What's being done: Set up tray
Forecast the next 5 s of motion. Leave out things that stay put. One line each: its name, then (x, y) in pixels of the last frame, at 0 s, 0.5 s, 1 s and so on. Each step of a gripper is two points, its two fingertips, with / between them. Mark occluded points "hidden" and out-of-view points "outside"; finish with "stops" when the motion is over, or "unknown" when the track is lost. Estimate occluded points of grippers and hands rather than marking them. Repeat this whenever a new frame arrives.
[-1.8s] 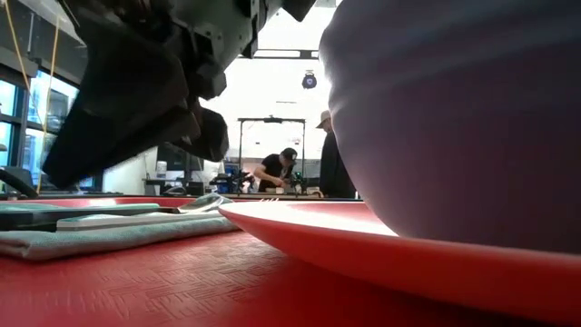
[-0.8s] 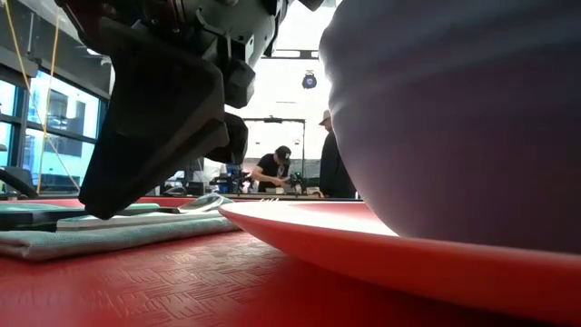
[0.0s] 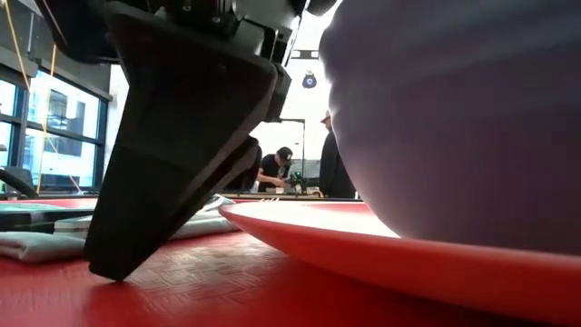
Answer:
folded pale green napkin: (98, 237) (98, 237) (98, 237) (98, 238) (98, 254) (98, 274) stops
white-handled fork: (151, 219) (151, 219) (151, 219) (154, 221) (166, 231) (182, 240) (188, 243) stops
black-handled spoon: (105, 214) (105, 214) (105, 214) (104, 215) (100, 222) (95, 230) stops
teal utensil: (78, 208) (78, 208) (78, 208) (78, 209) (73, 212) (69, 217) stops
robot's right gripper: (103, 280)/(103, 280) (46, 162)/(46, 162) (67, 192)/(67, 192) (49, 240)/(49, 240) (36, 261)/(36, 261) (63, 303)/(63, 303) outside outside outside outside outside

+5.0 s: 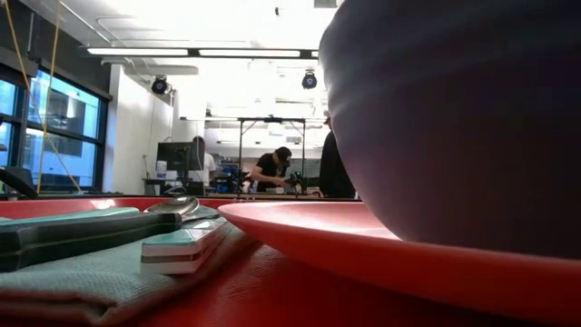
robot's left gripper: outside outside (146, 20)/(142, 16) (144, 57)/(140, 54) (147, 55)/(146, 54) (153, 92)/(153, 92) (157, 103)/(156, 104) (159, 104)/(159, 106) stops
robot's right gripper: outside outside outside outside (474, 6)/(474, 6) (453, 68)/(453, 68) (447, 94)/(447, 94) (442, 97)/(442, 97) (439, 101)/(439, 101) stops

